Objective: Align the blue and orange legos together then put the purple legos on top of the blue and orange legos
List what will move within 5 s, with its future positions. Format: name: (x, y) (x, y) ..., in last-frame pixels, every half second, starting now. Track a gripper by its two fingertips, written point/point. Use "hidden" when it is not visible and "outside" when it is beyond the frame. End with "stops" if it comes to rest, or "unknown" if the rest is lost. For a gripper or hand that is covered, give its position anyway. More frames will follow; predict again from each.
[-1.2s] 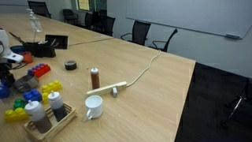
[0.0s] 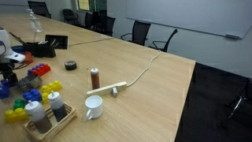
purple lego block: (7, 83) (8, 83) (8, 84) (10, 83) (13, 79) (19, 76) (27, 72) (28, 67) (30, 67) (31, 68) (32, 69)
gripper: (15, 85)/(7, 78) (18, 84)/(9, 78) (15, 84)/(7, 79) (16, 84)/(9, 81) (18, 82)/(12, 78) (25, 75)/(18, 71) (33, 73)/(26, 70) (35, 67)/(27, 64) (36, 67)/(28, 64) (38, 67)/(30, 65) (38, 68)/(30, 66)

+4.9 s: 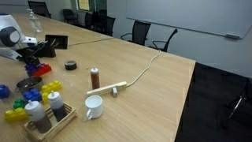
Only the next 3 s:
gripper: (38, 68)/(30, 66) (38, 69)/(31, 67) (39, 70)/(32, 68) (39, 72)/(31, 69) (38, 75)/(31, 72) (44, 77)/(34, 73) (43, 69)/(33, 66)

